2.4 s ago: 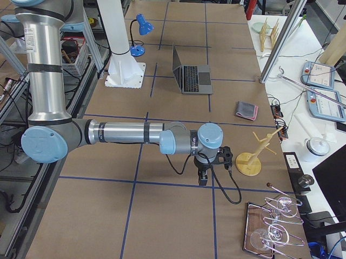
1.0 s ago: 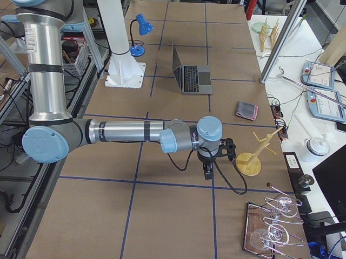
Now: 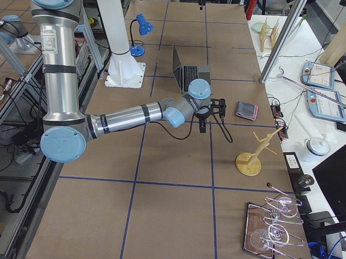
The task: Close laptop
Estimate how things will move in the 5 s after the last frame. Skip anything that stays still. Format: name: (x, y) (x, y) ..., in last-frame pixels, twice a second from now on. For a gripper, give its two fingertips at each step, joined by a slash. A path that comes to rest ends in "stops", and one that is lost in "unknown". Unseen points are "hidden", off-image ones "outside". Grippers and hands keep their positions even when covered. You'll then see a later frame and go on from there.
left gripper: (203, 133)/(203, 132) (188, 111)/(188, 110) (176, 96)/(176, 95) (167, 91)/(167, 90) (160, 87)/(160, 86) (159, 82)/(159, 81) (160, 78)/(160, 77) (161, 77)/(161, 76) (166, 76)/(166, 75) (170, 76)/(170, 75) (175, 76)/(175, 74)
right gripper: (201, 10)/(201, 9) (195, 19)/(195, 19) (187, 27)/(187, 27) (181, 32)/(181, 31) (175, 37)/(175, 36) (172, 42)/(172, 41) (170, 45)/(170, 44) (170, 45)/(170, 44) (172, 45)/(172, 44) (174, 45)/(174, 44) (176, 45)/(176, 44)

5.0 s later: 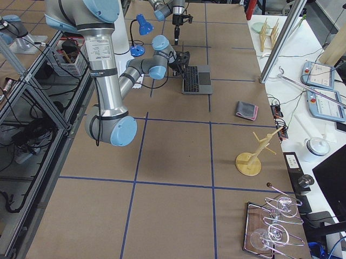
left gripper: (175, 76)/(175, 74) (181, 77)/(181, 76) (187, 78)/(187, 77) (193, 80)/(193, 78) (200, 84)/(200, 82) (204, 87)/(204, 85) (208, 94)/(208, 93) (213, 109)/(213, 108) (218, 124)/(218, 123) (216, 149)/(216, 148) (202, 170)/(202, 169)
right gripper: (176, 45)/(176, 44) (184, 47)/(184, 46) (191, 49)/(191, 48) (197, 51)/(197, 50) (203, 56)/(203, 56) (206, 61)/(206, 60) (206, 57)/(206, 56) (205, 42)/(205, 41) (205, 26)/(205, 26) outside outside

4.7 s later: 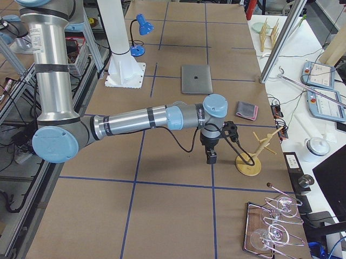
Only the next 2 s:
left gripper: (211, 164)/(211, 163) (195, 174)/(195, 173) (187, 179)/(187, 177) stops

